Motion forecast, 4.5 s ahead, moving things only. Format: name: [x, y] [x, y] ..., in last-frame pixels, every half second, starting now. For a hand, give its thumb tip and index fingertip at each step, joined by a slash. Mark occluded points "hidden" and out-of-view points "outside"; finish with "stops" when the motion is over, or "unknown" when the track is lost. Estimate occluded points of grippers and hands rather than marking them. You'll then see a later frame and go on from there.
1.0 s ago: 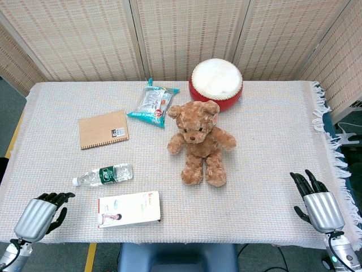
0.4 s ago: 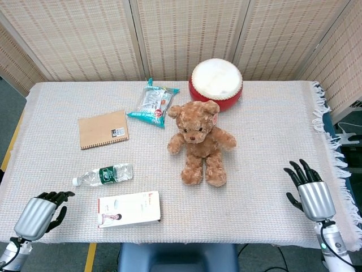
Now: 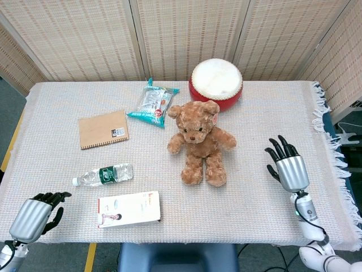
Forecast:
right robot hand: [268, 165]/[266, 150] [239, 157]/[234, 142] [232, 150]/[228, 135] [232, 149]/[228, 132] [233, 149]/[229, 132] [234, 147]/[231, 130] [234, 146]/[231, 129] [232, 146]/[229, 130] [232, 146]/[230, 133] [249, 161]/[246, 142]

